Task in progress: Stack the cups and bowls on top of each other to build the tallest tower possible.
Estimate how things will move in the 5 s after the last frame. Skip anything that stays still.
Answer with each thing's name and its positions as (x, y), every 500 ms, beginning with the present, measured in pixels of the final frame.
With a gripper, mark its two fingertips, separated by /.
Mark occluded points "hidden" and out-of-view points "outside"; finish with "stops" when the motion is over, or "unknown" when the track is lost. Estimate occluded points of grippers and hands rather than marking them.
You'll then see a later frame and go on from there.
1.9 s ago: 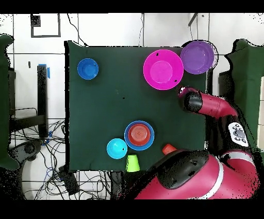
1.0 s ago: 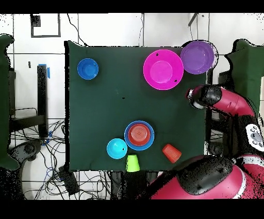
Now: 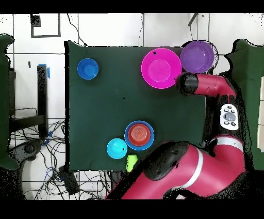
large pink bowl: (161, 69) (161, 68) (161, 68) (161, 68) (161, 68) (161, 68) (155, 66) (148, 65) (147, 65) (145, 64) (142, 63)
purple bowl: (197, 57) (197, 57) (197, 57) (197, 57) (197, 57) (198, 61) (192, 68) (185, 70) (183, 70) (181, 70) (178, 70)
gripper: (186, 80)/(194, 80) (189, 73)/(197, 73) (190, 71)/(199, 71) (194, 71)/(202, 71) (194, 71)/(202, 72) (189, 72)/(197, 74) (179, 70)/(187, 72) (171, 69)/(179, 70) (170, 70)/(178, 71) (169, 71)/(177, 73) (164, 71)/(172, 72)

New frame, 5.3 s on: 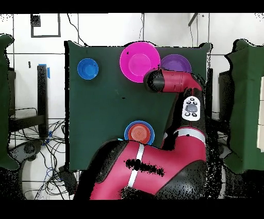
large pink bowl: (140, 62) (140, 62) (138, 61) (133, 60) (130, 58) (128, 60) stops
purple bowl: (175, 71) (175, 71) (173, 71) (167, 71) (162, 72) (170, 75) (182, 79) (188, 82) (188, 79) stops
gripper: (162, 71)/(170, 72) (162, 71)/(170, 72) (162, 71)/(169, 72) (153, 72)/(161, 74) (150, 73)/(158, 75) (158, 73)/(165, 76) (183, 83)/(189, 86) (192, 79)/(199, 81) (188, 61)/(196, 62) (189, 58)/(197, 58) (192, 58)/(201, 58)

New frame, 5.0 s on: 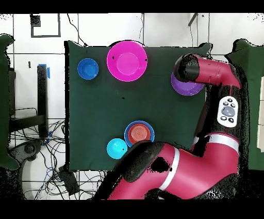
gripper: (192, 58)/(201, 58) (192, 64)/(200, 66) (183, 66)/(191, 68) (179, 67)/(186, 69) (178, 68)/(186, 70) (178, 72)/(186, 74) (180, 74)/(188, 77) (182, 73)/(190, 75) (178, 72)/(187, 73) (173, 72)/(181, 74) (178, 74)/(186, 77)

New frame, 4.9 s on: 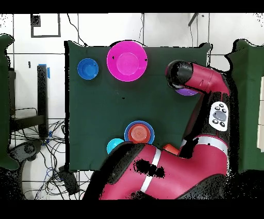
gripper: (178, 74)/(186, 77) (180, 73)/(188, 75) (179, 73)/(187, 75) (180, 73)/(188, 75) (180, 73)/(188, 75) (179, 72)/(187, 74) (179, 72)/(187, 74) (179, 72)/(187, 74) (183, 71)/(191, 73) (184, 72)/(192, 73) (173, 68)/(181, 69)

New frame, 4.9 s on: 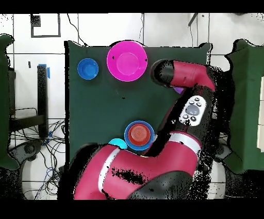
purple bowl: (188, 79) (188, 79) (190, 79) (193, 80) (193, 80) (193, 80) (193, 80) (193, 80) (193, 80) (184, 77) (182, 76)
gripper: (179, 70)/(188, 71) (169, 71)/(177, 72) (173, 81)/(180, 84) (177, 83)/(183, 87) (176, 77)/(183, 80) (176, 75)/(183, 79) (176, 75)/(183, 79) (175, 75)/(182, 79) (172, 73)/(179, 76) (169, 69)/(176, 73) (171, 67)/(177, 71)

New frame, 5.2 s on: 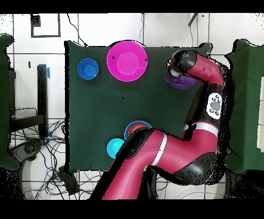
purple bowl: (181, 75) (181, 76) (182, 76) (182, 77) (182, 80) (183, 83) stops
gripper: (171, 67)/(177, 71) (171, 66)/(178, 70) (171, 66)/(178, 70) (171, 66)/(177, 70) (171, 66)/(177, 69) (172, 68)/(179, 71) (177, 63)/(184, 67) (192, 39)/(201, 41) (192, 36)/(201, 37) (179, 62)/(187, 64) (175, 69)/(182, 71)

